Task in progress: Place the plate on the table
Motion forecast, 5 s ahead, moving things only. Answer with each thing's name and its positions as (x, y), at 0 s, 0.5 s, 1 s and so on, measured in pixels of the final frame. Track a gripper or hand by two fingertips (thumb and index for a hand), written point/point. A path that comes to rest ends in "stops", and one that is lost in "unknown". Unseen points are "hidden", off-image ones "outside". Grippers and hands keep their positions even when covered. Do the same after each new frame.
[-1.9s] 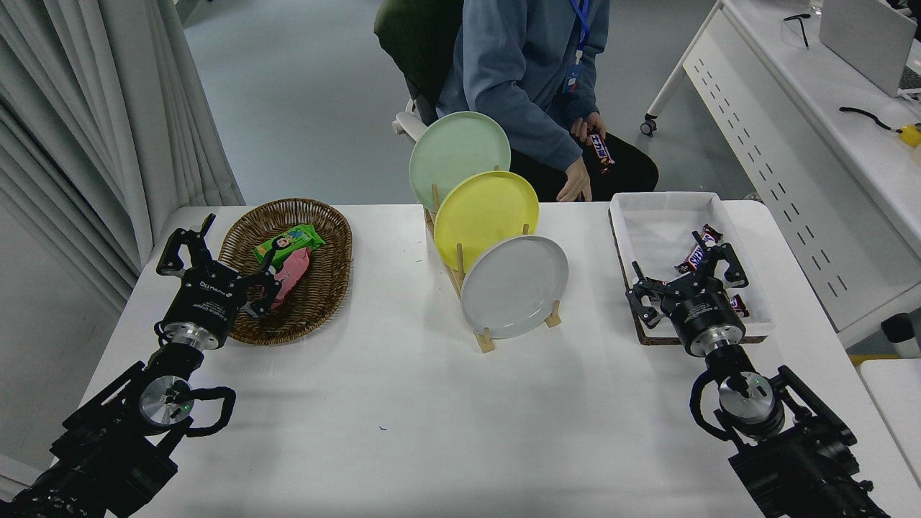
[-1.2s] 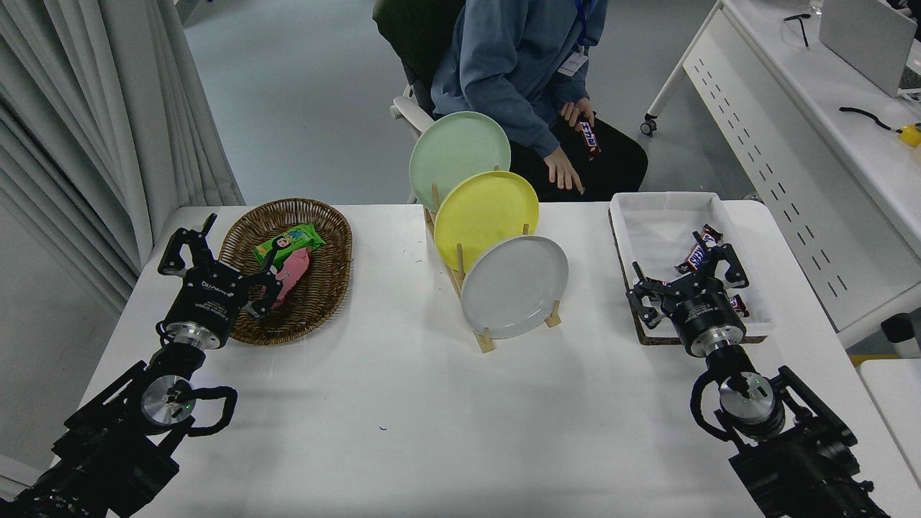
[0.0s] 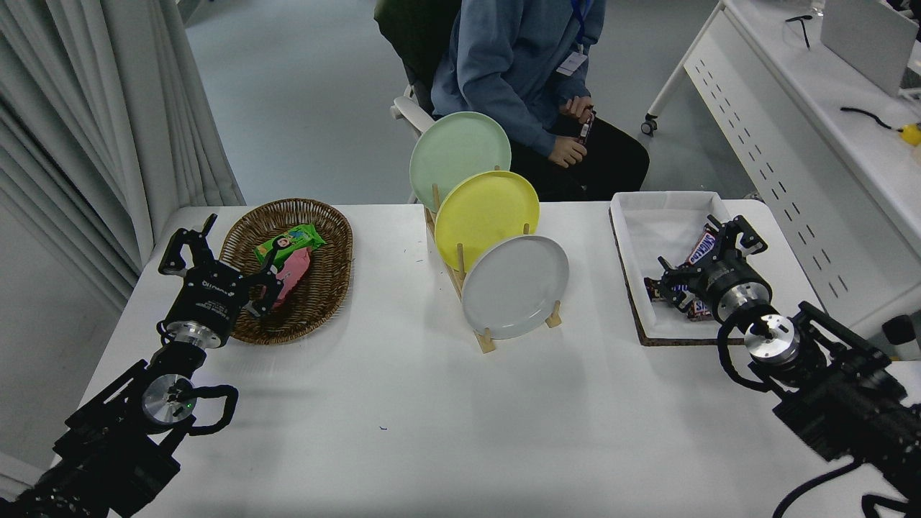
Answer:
Snickers bar: (587, 127) (587, 144) (586, 120) (583, 95) (587, 98) (582, 87) (580, 104) (584, 104) (584, 92) (585, 96) (586, 105)
left hand: (583, 145)/(583, 155) (580, 138)/(581, 154) (573, 129)/(574, 136) (578, 111)/(578, 119) (574, 108)/(574, 117) (577, 100)/(578, 109) (574, 109)/(577, 123) (575, 105)/(578, 119) (575, 97)/(580, 108) (573, 97)/(578, 108) (573, 102)/(576, 115)
right hand: (580, 108)/(591, 111) (578, 111)/(591, 121) (579, 116)/(602, 127) (589, 109)/(607, 131) (586, 108)/(603, 125) stops
robot's right gripper: (720, 226)/(672, 261) (741, 175)/(704, 224) (729, 158)/(709, 214) (656, 192)/(647, 250) (598, 193)/(593, 252) (548, 198)/(552, 256) (514, 209)/(521, 265) (513, 214)/(517, 260) (522, 207)/(523, 249) (517, 217)/(516, 249) (519, 218)/(516, 249)

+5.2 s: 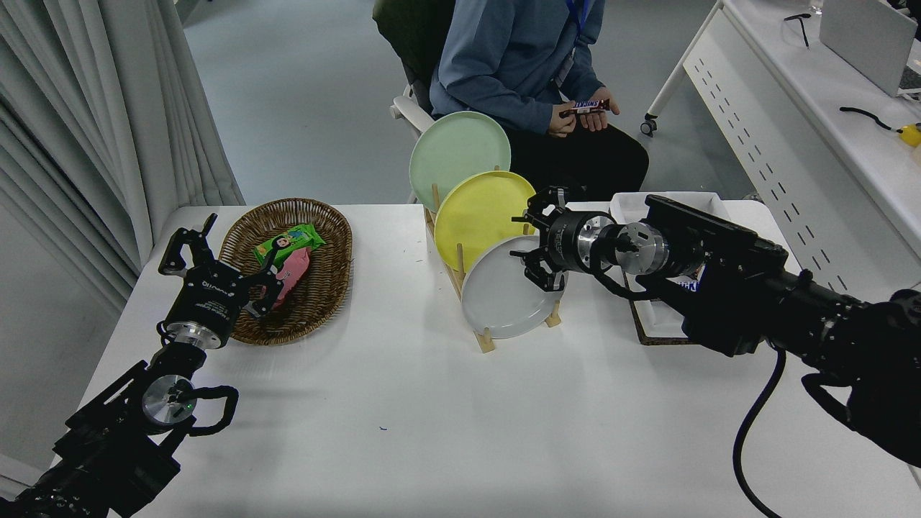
grey plate: (514, 286) (514, 286) (514, 286) (514, 286) (514, 286) (514, 286) (514, 286) (514, 286) (515, 286) (513, 277) (507, 259)
Snickers bar: (586, 108) (586, 97) (585, 87) (587, 102) (584, 104) (583, 117) (585, 107) (583, 108) (584, 118) stops
robot's right gripper: (521, 216)/(519, 245) (523, 217)/(522, 238) (524, 222)/(522, 242) (526, 221)/(525, 238) (532, 220)/(531, 234) (534, 221)/(533, 234) (535, 224)/(535, 234) (537, 224)/(536, 232) (537, 228)/(537, 229) (534, 230)/(534, 230) (525, 209)/(525, 209)

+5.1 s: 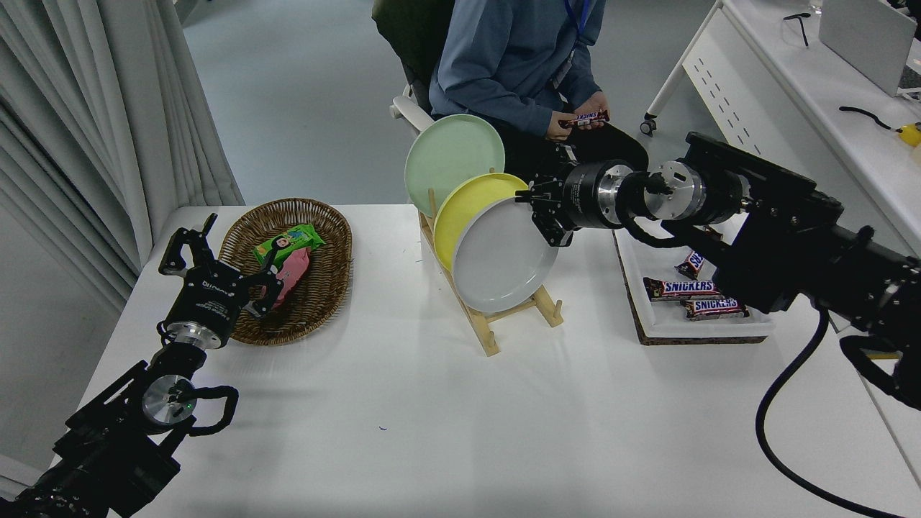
grey plate: (505, 255) (481, 201) (441, 176) (386, 204) (362, 264) (409, 316) (422, 354) (422, 389) (421, 414) (423, 416) (429, 413)
Snickers bar: (583, 121) (590, 95) hidden hidden (563, 78) (576, 114) (582, 121) (583, 113) (583, 107) (584, 114) (583, 118)
robot's right gripper: (525, 197)/(525, 197) (514, 134)/(514, 134) (486, 96)/(486, 96) (446, 142)/(446, 142) (414, 205)/(414, 205) (460, 271)/(460, 271) (480, 320)/(480, 320) (479, 363)/(479, 363) (480, 392)/(480, 392) (484, 395)/(484, 395) (488, 394)/(488, 394)

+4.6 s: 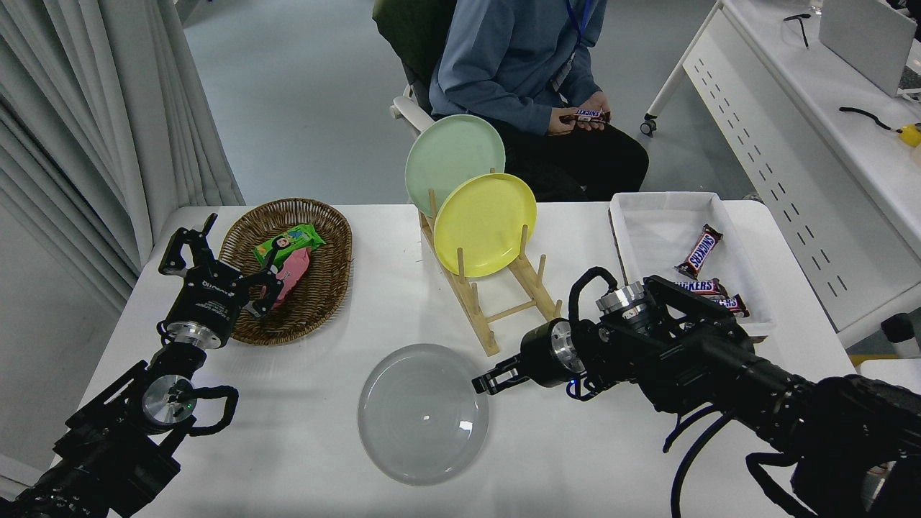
grey plate: (423, 414) (430, 413) (436, 416) (438, 419) stops
Snickers bar: (584, 117) (583, 118) (583, 118) (584, 120) (583, 121) (582, 123) (581, 125) (582, 124) (580, 128) (557, 144) (529, 161)
left hand: (574, 111)/(574, 124) (577, 114)/(574, 127) (576, 115)/(574, 128) (577, 116)/(575, 129) (576, 117)/(576, 129) (574, 121)/(572, 133) (571, 126)/(569, 138) (571, 126)/(570, 140) (554, 137)/(553, 150) (523, 153)/(518, 163) (525, 142)/(520, 151)
right hand: (583, 108)/(603, 121) (581, 111)/(602, 117) (580, 111)/(602, 117) (581, 112)/(602, 121) (581, 112)/(602, 123) (578, 115)/(601, 125) (576, 116)/(599, 124) (577, 116)/(600, 123) (579, 122)/(598, 132) (563, 143)/(571, 158) (536, 165)/(536, 181)
robot's right gripper: (483, 394)/(483, 394) (490, 395)/(490, 395) (495, 399)/(495, 399) (497, 404)/(497, 404) (523, 394)/(482, 411) (527, 389)/(488, 416) (482, 364)/(457, 413) (459, 278)/(440, 335) (465, 202)/(443, 260) (581, 104)/(541, 157) (695, 144)/(646, 187)

